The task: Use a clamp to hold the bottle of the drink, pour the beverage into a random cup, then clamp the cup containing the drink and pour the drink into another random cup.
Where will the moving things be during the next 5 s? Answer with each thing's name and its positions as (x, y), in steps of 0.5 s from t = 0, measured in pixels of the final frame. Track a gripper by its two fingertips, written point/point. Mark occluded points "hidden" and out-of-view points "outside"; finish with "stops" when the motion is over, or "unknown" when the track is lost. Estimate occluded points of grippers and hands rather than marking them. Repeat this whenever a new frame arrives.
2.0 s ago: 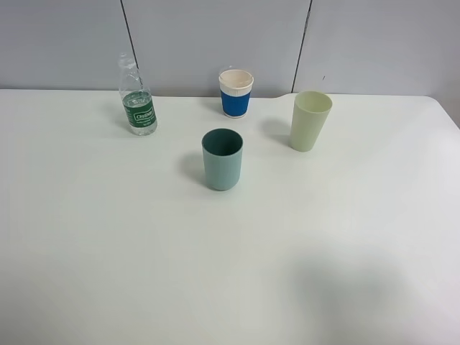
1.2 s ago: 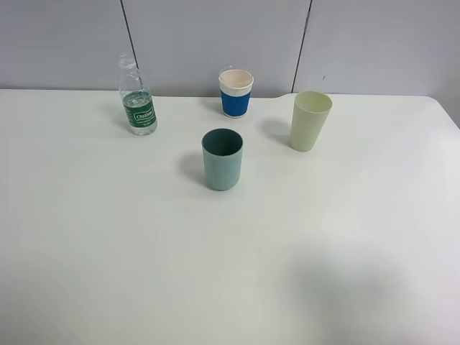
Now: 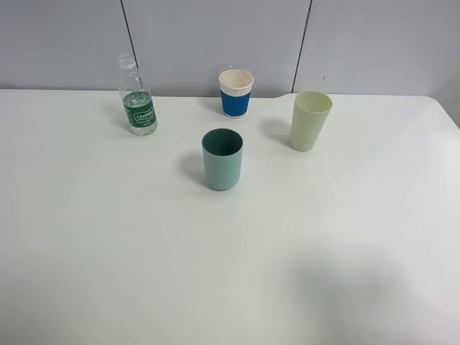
black robot gripper: outside outside outside outside outside outside (51, 146)/(52, 152) (90, 143)/(91, 149) (109, 141)/(117, 147) (109, 131)/(131, 140) (100, 123)/(141, 137)

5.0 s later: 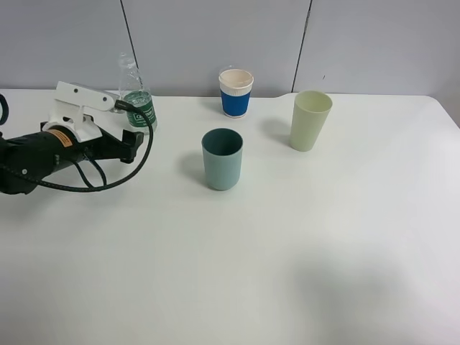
clear water bottle with green label: (137, 99) (137, 99) (137, 99) (142, 99) (144, 100) (142, 91) (136, 81) (149, 81) (156, 105) (154, 112) (153, 118)
black robot gripper: (99, 123)/(142, 137) (112, 115)/(157, 128) (121, 106)/(168, 116) (129, 106)/(166, 112) (137, 106)/(162, 111) (134, 98)/(157, 105) (127, 90)/(152, 99) (138, 89)/(163, 102) (143, 104)/(167, 124) (142, 103)/(158, 128) (140, 99)/(148, 131)

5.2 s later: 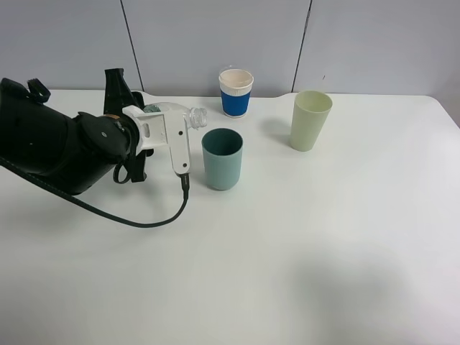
clear water bottle with green label: (152, 120) (154, 114) (155, 109) (159, 103) (160, 98) (160, 95) (159, 93) (158, 92) (157, 90) (153, 83) (153, 80)
black robot gripper: (139, 98)/(145, 132) (146, 92)/(146, 127) (151, 86)/(147, 122) (156, 81)/(148, 116) (159, 76)/(147, 110) (158, 73)/(146, 108) (157, 71)/(145, 106) (157, 70)/(144, 104) (157, 68)/(143, 101) (154, 62)/(139, 95) (154, 59)/(138, 92)

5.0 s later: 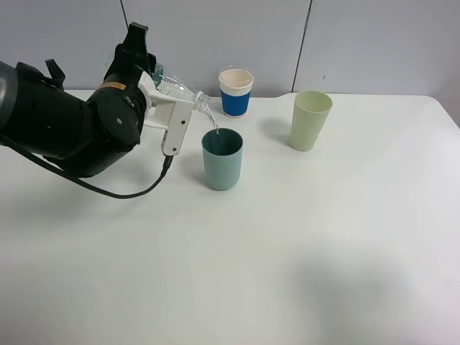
clear water bottle with green label: (152, 80) (158, 76) (165, 73) (172, 67) (179, 61) (179, 62) (168, 79) (138, 67) (122, 59) (119, 58) (113, 76)
black robot gripper: (154, 59)/(137, 92) (161, 57)/(142, 87) (169, 55)/(147, 82) (177, 50)/(153, 73) (185, 44)/(158, 65) (184, 44)/(158, 66) (165, 58)/(155, 91) (119, 54)/(143, 89) (109, 71)/(141, 86) (110, 77)/(143, 80) (106, 92)/(137, 95)

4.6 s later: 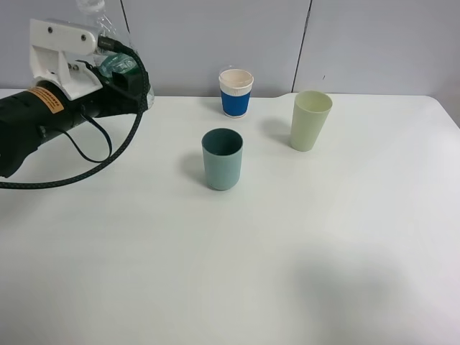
clear water bottle with green label: (119, 58) (112, 78) (113, 93) (123, 109) (125, 119) stops
black robot gripper: (110, 77)/(144, 79) (106, 94)/(137, 97) (108, 106)/(136, 111) (115, 119)/(141, 124) (117, 128)/(143, 133) (109, 126)/(146, 135) (94, 122)/(148, 136) (61, 113)/(122, 126) (42, 108)/(106, 120) outside outside

